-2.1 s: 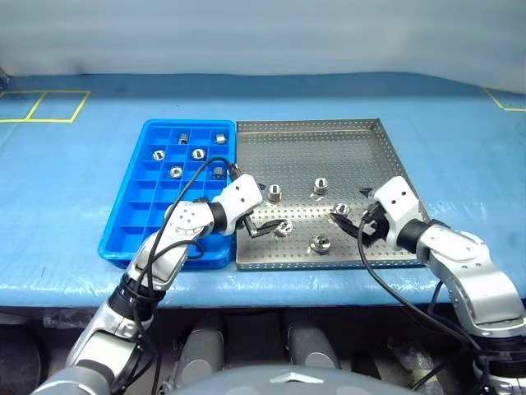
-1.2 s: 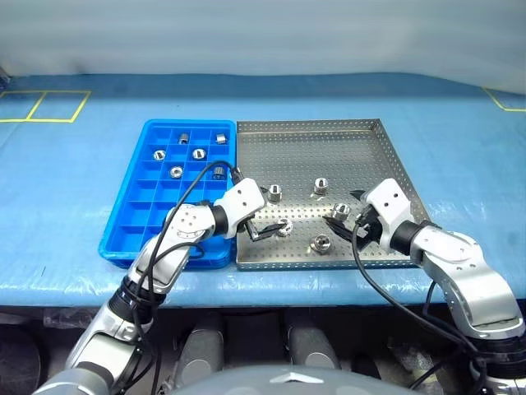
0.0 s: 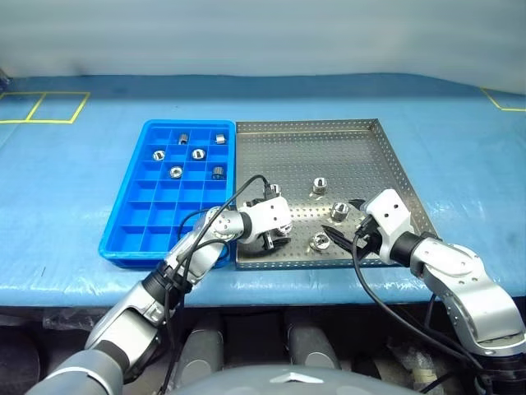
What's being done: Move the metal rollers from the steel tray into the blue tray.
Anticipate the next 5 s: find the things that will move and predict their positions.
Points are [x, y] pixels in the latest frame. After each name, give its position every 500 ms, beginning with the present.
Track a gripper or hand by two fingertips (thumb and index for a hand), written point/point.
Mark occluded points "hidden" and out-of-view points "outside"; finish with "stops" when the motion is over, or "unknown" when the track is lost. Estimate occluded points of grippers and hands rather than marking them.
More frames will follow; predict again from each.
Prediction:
metal roller: [284, 228] [282, 226] [270, 187] hidden hidden hidden [154, 188] [131, 198] [130, 199] [132, 198] [145, 191]
metal roller: [275, 193] [273, 193] [273, 193] [278, 193] [284, 193] [284, 193] [280, 194] [260, 195] [258, 195] [259, 174] [212, 172]
metal roller: [320, 242] [319, 240] [319, 242] [322, 243] [329, 245] [329, 245] [325, 244] [307, 238] [307, 238] [308, 239] [325, 245]
metal roller: [320, 186] [318, 185] [318, 185] [324, 186] [330, 188] [330, 188] [326, 187] [305, 182] [305, 182] [306, 182] [327, 189]
metal roller: [339, 211] [339, 211] [339, 211] [341, 212] hidden hidden hidden [325, 207] [325, 207] [326, 207] hidden
metal roller: hidden hidden hidden [380, 212] [386, 216] [386, 216] [382, 213] [360, 202] [359, 202] [361, 202] [383, 214]
left gripper: [279, 209]/[291, 239] [282, 217]/[288, 233] [267, 180]/[282, 192] [192, 167]/[209, 175] [153, 172]/[175, 177] [160, 168]/[190, 175] [214, 145]/[243, 156] [254, 183]/[274, 194] [253, 188]/[267, 195] [255, 169]/[273, 177] [194, 176]/[212, 182]
right gripper: [348, 201]/[321, 225] [350, 197]/[322, 221] [347, 195]/[319, 220] [318, 200]/[295, 226] [308, 202]/[287, 228] [318, 201]/[294, 225] [330, 200]/[304, 224] [346, 213]/[317, 235] [341, 206]/[312, 227] [327, 209]/[302, 233] [285, 197]/[266, 229]

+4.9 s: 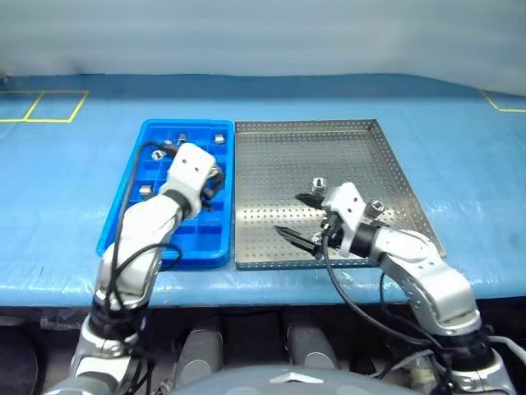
metal roller: [145, 191] hidden [178, 178] [180, 176] [151, 189] [145, 192] [146, 192] [141, 194] [126, 202] [123, 203] [143, 193]
metal roller: [212, 172] hidden hidden [161, 221] [136, 238] [130, 241] [131, 240] [126, 244] [113, 254] [111, 256] [128, 242]
metal roller: [319, 241] [339, 253] [343, 255] [345, 256] [324, 245] [318, 242] [319, 243] [316, 242] [305, 236] [297, 218] [252, 194]
metal roller: [319, 186] [346, 195] [350, 196] [353, 197] [325, 188] [318, 185] [319, 186] [314, 185] [300, 182] [298, 181] [316, 185]
metal roller: hidden [362, 221] hidden hidden [345, 215] [338, 212] [339, 212] [334, 211] [321, 206] [320, 205] hidden
metal roller: [374, 209] [404, 226] [408, 229] hidden hidden [374, 209] [375, 210] hidden [353, 198] [353, 199] [372, 208]
left gripper: [207, 166]/[224, 174] [165, 199]/[186, 204] [176, 198]/[202, 207] [214, 176]/[250, 190] [284, 181]/[311, 207] [288, 191]/[310, 219] [286, 196]/[304, 224] [302, 210]/[317, 238] [302, 220]/[317, 241] [298, 208]/[313, 226] [251, 185]/[268, 195]
right gripper: [295, 196]/[274, 225] [270, 198]/[254, 233] [280, 193]/[262, 224] [288, 188]/[269, 218] [348, 205]/[319, 227] [345, 208]/[315, 228] [333, 206]/[305, 225] [361, 205]/[333, 219] [368, 210]/[339, 225] [351, 209]/[322, 228] [307, 201]/[284, 229]
white-gloved hand: outside outside outside outside outside outside [482, 258]/[503, 259] [476, 252]/[497, 255] [458, 238]/[478, 239] [456, 236]/[476, 237] [477, 255]/[498, 258]

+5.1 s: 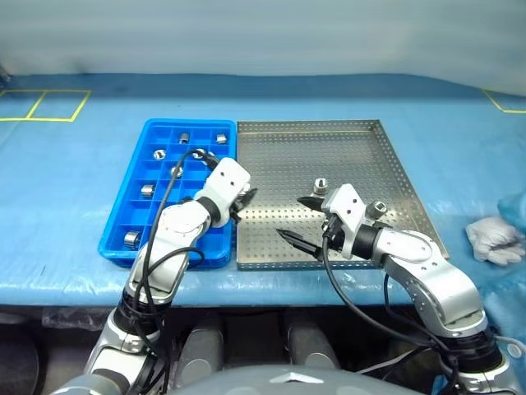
metal roller: [148, 190] [159, 185] [158, 186] [159, 186] [161, 185] [158, 186] [158, 186] [157, 187] [156, 187] [156, 187] [164, 184]
metal roller: [132, 239] hidden [141, 233] [142, 233] [144, 232] [141, 233] stops
metal roller: [242, 189] hidden hidden hidden [170, 213] [168, 214] [167, 214] [166, 214] [166, 214] [166, 214] [173, 211]
metal roller: [321, 186] [331, 189] [330, 189] hidden hidden [327, 191] [312, 201] [296, 210] [291, 213] [292, 210] [275, 198]
metal roller: [376, 210] [388, 216] [387, 216] [388, 217] [390, 218] [387, 216] [386, 216] [386, 215] [385, 215] [385, 215] [394, 221]
left gripper: [240, 180]/[257, 188] [191, 192]/[210, 198] [176, 203]/[197, 209] [177, 198]/[204, 205] [220, 176]/[251, 192] [265, 194]/[286, 218] [254, 195]/[276, 218] [243, 196]/[265, 217] [238, 198]/[259, 219] [236, 198]/[258, 220] [213, 197]/[238, 214]
right gripper: [297, 199]/[275, 229] [298, 197]/[277, 224] [302, 194]/[279, 219] [304, 190]/[281, 214] [317, 184]/[291, 201] [323, 182]/[304, 191] [321, 184]/[301, 192] [320, 185]/[299, 193] [307, 195]/[282, 207] [301, 200]/[283, 210] [282, 189]/[266, 199]
white-gloved hand: [482, 259]/[503, 263] [492, 272]/[514, 276] [491, 272]/[513, 276] [492, 272]/[514, 277] [466, 252]/[481, 256] [347, 160]/[340, 159] [351, 153]/[344, 149] [354, 147]/[347, 140] [495, 231]/[483, 221] [521, 276]/[524, 278] [521, 276]/[524, 278]

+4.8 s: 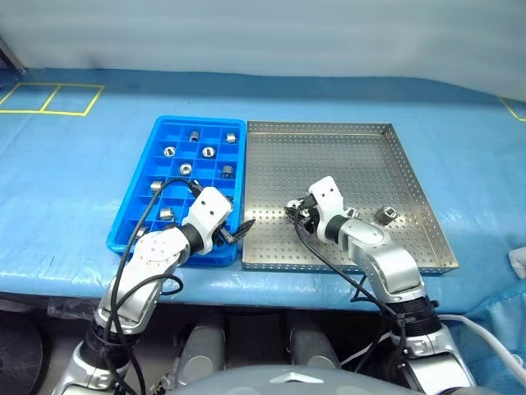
metal roller: [156, 187] [176, 180] [192, 175] [196, 174] [168, 183] [155, 187] [154, 187] [155, 187] [155, 187] [158, 186] [160, 185]
metal roller: [139, 234] hidden hidden [175, 216] [149, 229] [138, 235] [138, 235] [138, 234] [139, 234] [141, 233] [143, 231]
metal roller: [166, 214] [183, 208] [196, 202] hidden [169, 213] [165, 214] [164, 215] [165, 214] [165, 214] stops
metal roller: [293, 208] [248, 182] [227, 175] [237, 184] [212, 190] [202, 192] hidden hidden hidden hidden hidden
metal roller: [350, 216] [368, 227] [381, 236] hidden [354, 218] [350, 216] [328, 220] [302, 233] [282, 243] [282, 228] [281, 214]
metal roller: [385, 215] [407, 230] [423, 242] [427, 246] hidden hidden hidden hidden [386, 217] [389, 218] [391, 220]
left gripper: [233, 198]/[256, 219] [184, 196]/[213, 207] [173, 201]/[205, 209] [210, 197]/[242, 211] [259, 185]/[284, 206] [276, 188]/[298, 214] [267, 193]/[289, 217] [250, 193]/[273, 214] [236, 194]/[260, 214] [232, 190]/[257, 209] [228, 185]/[254, 203]
right gripper: [301, 199]/[284, 208] [254, 173]/[239, 185] [237, 161]/[220, 176] [265, 154]/[246, 177] [341, 188]/[315, 207] [354, 204]/[332, 217] [339, 207]/[317, 220] [316, 208]/[294, 224] [292, 212]/[272, 231] [290, 207]/[270, 224] [287, 202]/[268, 216]
white-gloved hand: [521, 276]/[524, 278] outside outside outside [393, 173]/[381, 170] [357, 203]/[343, 202] outside outside outside outside [302, 142]/[290, 137]

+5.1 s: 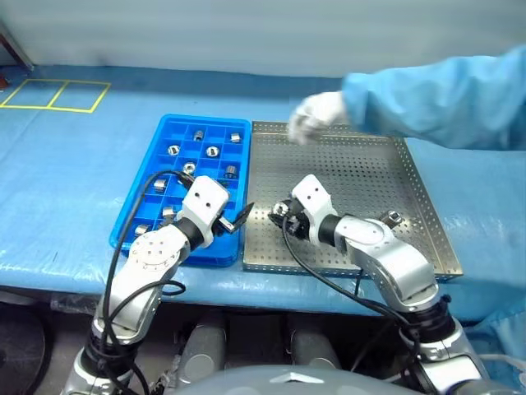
metal roller: [160, 185] [171, 182] [183, 177] [186, 176] [181, 178] [171, 181] [160, 185] [155, 187] [175, 179] [189, 175] [186, 176]
metal roller: [143, 231] [153, 226] [163, 221] [166, 220] [162, 221] [152, 227] [143, 232] [138, 234] [156, 224] hidden [166, 219]
metal roller: [169, 212] [179, 209] [190, 205] [192, 204] [187, 206] [178, 209] [169, 213] [165, 215] hidden hidden hidden
metal roller: hidden hidden hidden hidden hidden hidden [325, 217] [311, 193] [230, 171] [229, 180] hidden
metal roller: [281, 211] [250, 211] [222, 218] [212, 228] hidden hidden hidden hidden [205, 235] [215, 232] [215, 231]
metal roller: [391, 220] [402, 227] [414, 236] [417, 238] [414, 235] [402, 228] [390, 220] [386, 217] [405, 231] [419, 241] [420, 242]
left gripper: [227, 184]/[254, 202] [187, 190]/[218, 203] [153, 202]/[186, 211] [171, 199]/[203, 209] [244, 179]/[270, 196] [257, 188]/[282, 207] [270, 197]/[293, 219] [247, 188]/[271, 208] [190, 196]/[220, 210] [193, 198]/[223, 212] [226, 187]/[254, 204]
right gripper: [287, 201]/[268, 215] [255, 200]/[238, 216] [227, 208]/[212, 225] [242, 202]/[226, 222] [309, 177]/[288, 191] [317, 190]/[299, 203] [325, 203]/[311, 216] [313, 184]/[296, 193] [236, 163]/[219, 179] [233, 170]/[216, 189] [276, 167]/[253, 186]
white-gloved hand: [302, 142]/[290, 137] [292, 165]/[282, 161] [328, 193]/[318, 191] [347, 219]/[343, 212] outside outside outside outside outside outside outside

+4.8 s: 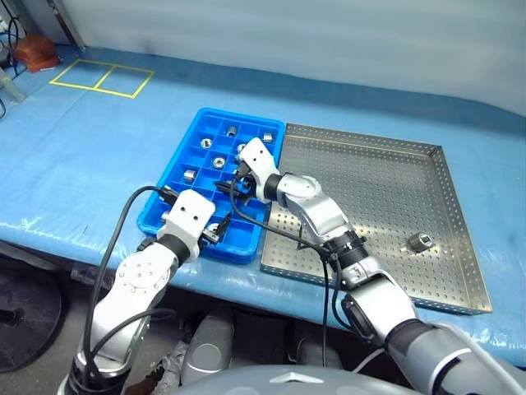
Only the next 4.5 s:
metal roller: [190, 175] [181, 178] [171, 182] [161, 185] [152, 189] [153, 189] [159, 185] [168, 182] stops
metal roller: [168, 218] [162, 221] [153, 227] [144, 232] [136, 236] [136, 236] [142, 232] [149, 228] [151, 226] [153, 225]
metal roller: hidden [187, 206] [179, 209] [170, 213] [162, 216] [162, 216] [164, 215] hidden hidden [179, 208]
metal roller: hidden [222, 188] [212, 191] [203, 193] [194, 194] [193, 194] hidden [208, 191] hidden hidden
metal roller: [215, 231] hidden hidden hidden [187, 241] hidden [193, 240] [198, 238] hidden [202, 237]
metal roller: [420, 242] hidden hidden hidden [381, 215] [340, 199] [273, 185] [243, 196] [236, 206] [231, 212]
left gripper: [202, 197]/[232, 211] [261, 172]/[288, 193] [272, 179]/[296, 201] [282, 185]/[304, 210] [288, 192]/[309, 217] [255, 190]/[279, 210] [205, 187]/[234, 201] [192, 195]/[223, 209] [206, 188]/[235, 204] [224, 179]/[252, 194]
right gripper: [234, 161]/[214, 183] [339, 176]/[312, 192] [356, 185]/[333, 200] [373, 193]/[353, 208] [383, 200]/[367, 213] [343, 189]/[326, 200] [279, 177]/[260, 189] [256, 183]/[238, 197] [280, 170]/[259, 185] [317, 162]/[294, 175]

